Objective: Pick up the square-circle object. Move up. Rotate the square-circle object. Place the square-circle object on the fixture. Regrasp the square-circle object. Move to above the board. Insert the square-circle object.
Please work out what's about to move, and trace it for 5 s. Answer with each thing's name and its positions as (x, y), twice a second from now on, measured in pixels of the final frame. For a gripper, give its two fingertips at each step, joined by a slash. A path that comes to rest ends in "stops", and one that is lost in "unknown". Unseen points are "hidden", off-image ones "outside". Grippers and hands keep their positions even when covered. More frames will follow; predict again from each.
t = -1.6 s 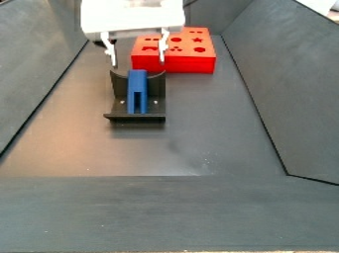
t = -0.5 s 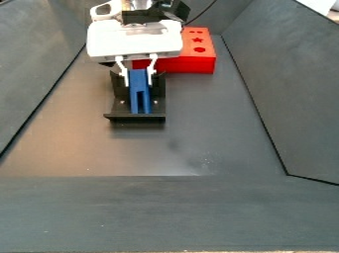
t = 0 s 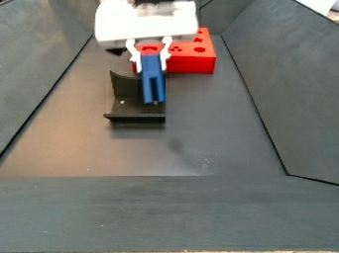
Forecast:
blue two-pronged square-circle peg: (153, 78) (183, 46) (215, 16) (222, 8) (220, 7) (221, 8) stops
gripper: (144, 74)/(162, 73) (168, 47)/(188, 46) (203, 12)/(225, 11) outside outside outside outside outside outside outside outside

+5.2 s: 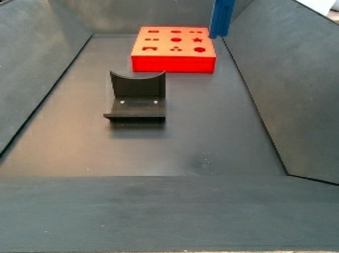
blue two-pronged square-circle peg: (223, 9) (223, 9) (222, 8) (222, 29) (217, 54) (213, 74) (211, 86) stops
gripper: outside outside outside (231, 24)/(210, 24) (225, 53)/(206, 53) (220, 74)/(203, 74) (218, 82)/(202, 82) (229, 82)/(191, 82) (229, 82)/(191, 82) (229, 82)/(191, 82) (232, 65)/(192, 65)

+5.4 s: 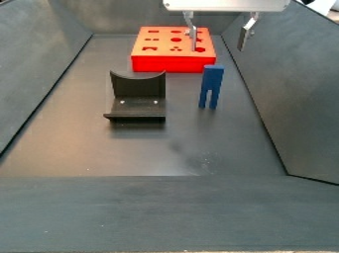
gripper: (236, 49)/(196, 50) (233, 47)/(198, 53) (228, 45)/(203, 56) (221, 43)/(210, 58) (214, 42)/(218, 59) (208, 43)/(226, 59) (202, 44)/(232, 58) (198, 45)/(236, 55) (195, 48)/(238, 53) (196, 50)/(237, 51) (195, 69)/(234, 69)

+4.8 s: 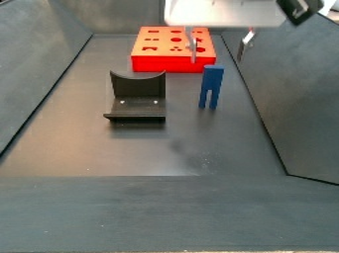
blue two-pronged square-circle peg: (211, 86) (213, 86) (213, 71) (215, 46) (217, 21) (219, 0) hidden hidden hidden hidden (186, 4)
gripper: (196, 61)/(236, 61) (194, 81)/(231, 81) (202, 70)/(219, 70) (204, 41)/(222, 41) (207, 6)/(226, 7) outside outside outside outside outside outside

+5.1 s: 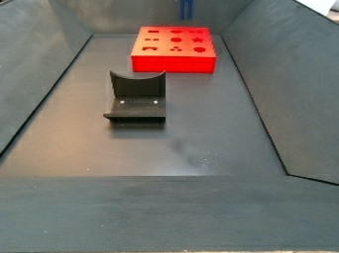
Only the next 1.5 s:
blue two-pronged square-circle peg: (186, 4) (192, 9) (195, 11) (197, 13)
gripper: outside (186, 4)/(197, 3) (188, 6)/(200, 5) (190, 11)/(201, 10)

